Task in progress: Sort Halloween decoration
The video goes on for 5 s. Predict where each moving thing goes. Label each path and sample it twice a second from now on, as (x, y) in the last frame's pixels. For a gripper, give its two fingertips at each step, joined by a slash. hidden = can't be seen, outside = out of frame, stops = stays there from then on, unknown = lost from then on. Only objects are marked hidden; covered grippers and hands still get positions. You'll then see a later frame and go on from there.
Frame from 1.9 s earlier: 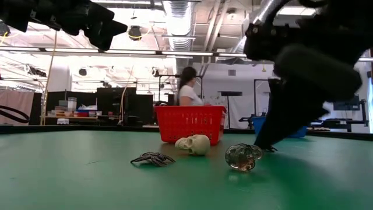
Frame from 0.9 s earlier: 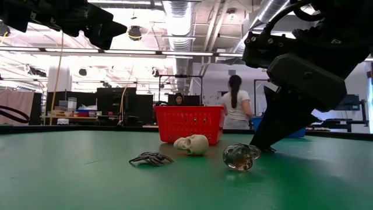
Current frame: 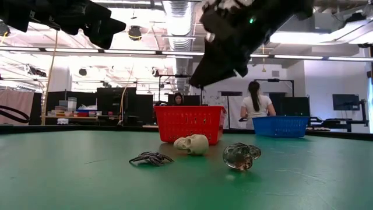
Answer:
robot's left gripper: (125, 25)/(112, 15) (126, 11)/outside (195, 72)/(179, 61) (201, 112)/(194, 113) (205, 136)/(197, 143) (206, 151)/(203, 155) (164, 49)/(154, 42) outside outside outside outside
robot's right gripper: (192, 80)/(197, 84) (193, 67)/(200, 75) (221, 37)/(225, 46) (236, 39)/(238, 45) (229, 43)/(233, 49) (229, 43)/(233, 50) (230, 42)/(233, 49) (224, 33)/(229, 44) (218, 4)/(224, 22) (218, 6)/(223, 23) (223, 16)/(228, 31)

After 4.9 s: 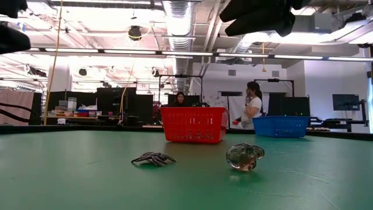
robot's left gripper: outside outside outside (57, 30)/(57, 30) (66, 12)/(66, 12) (66, 13)/(66, 13) outside (241, 73)/(238, 71) (265, 139)/(255, 146) (262, 178)/(247, 193) (241, 197)/(235, 203)
robot's right gripper: (223, 15)/(227, 30) (223, 17)/(227, 32) (237, 78)/(246, 82) (239, 108)/(239, 108) (236, 126)/(236, 126) (228, 121)/(229, 121) (238, 73)/(238, 74) (251, 24)/(251, 25) (251, 31)/(251, 32) (244, 37)/(245, 37) (245, 38)/(245, 38)

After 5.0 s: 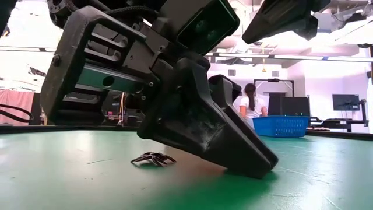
robot's left gripper: (241, 197)/(235, 203) (222, 20)/(218, 17) (239, 68)/(240, 66) (273, 101)/(275, 100) (272, 107)/(280, 104) (216, 74)/(220, 76) (164, 38)/(166, 37) (121, 26)/(121, 22) (96, 28)/(88, 19) (102, 33)/(95, 25) (105, 35)/(98, 29)
robot's right gripper: (245, 38)/(245, 38) (256, 40)/(256, 40) (270, 45)/(271, 45) (290, 54)/(290, 54) (291, 53)/(293, 54) (297, 47)/(300, 50) (343, 68)/(348, 73) (257, 63)/(261, 73) (127, 108)/(140, 119) (143, 127)/(153, 131) (144, 128)/(153, 131)

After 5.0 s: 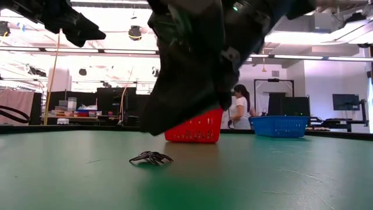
black toy spider: (152, 157) (152, 157) (152, 157) (149, 158) (144, 158) (142, 157) (138, 156) (137, 156) (137, 156) (136, 156) (145, 107)
robot's right gripper: (144, 128)/(153, 131) (173, 75)/(182, 81) (139, 111)/(164, 113) (136, 150)/(157, 143) (136, 155)/(156, 148) (144, 155)/(155, 152) (141, 77)/(149, 80) (131, 113)/(152, 117) (123, 157)/(148, 151) (138, 168)/(149, 163) (138, 115)/(147, 114)

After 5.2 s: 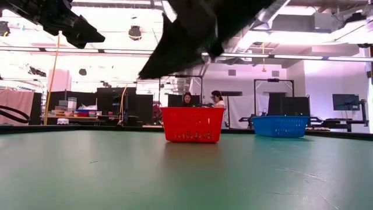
black toy spider: (152, 75) (182, 82) hidden hidden hidden hidden hidden hidden hidden hidden hidden
robot's left gripper: (104, 38)/(97, 32) (103, 37)/(95, 32) (103, 37)/(95, 31) (104, 35)/(95, 30) (104, 27)/(94, 20) (104, 27)/(94, 20) (104, 27)/(95, 20) (105, 27)/(95, 20) (104, 27)/(95, 20) (102, 32)/(93, 26) (101, 31)/(92, 25)
robot's right gripper: (141, 83)/(149, 83) (179, 87)/(185, 87) (195, 81)/(206, 86) outside outside outside outside outside (346, 111)/(355, 111) (270, 97)/(275, 96) (276, 104)/(280, 103)

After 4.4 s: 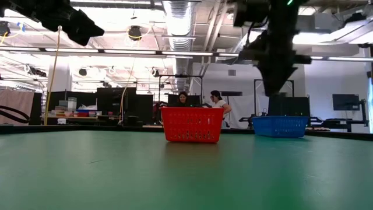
robot's left gripper: (104, 29)/(95, 22) (101, 34)/(92, 28) (97, 16)/(89, 7) outside (92, 16)/(86, 8) (97, 34)/(93, 26) (99, 50)/(95, 42) (97, 58)/(92, 53) (98, 59)/(93, 57) stops
robot's right gripper: (273, 96)/(278, 95) (275, 104)/(279, 102) (277, 115)/(281, 114) (260, 93)/(270, 93) (257, 47)/(259, 56) (267, 66)/(267, 67) (279, 84)/(279, 84) (285, 91)/(284, 91) stops

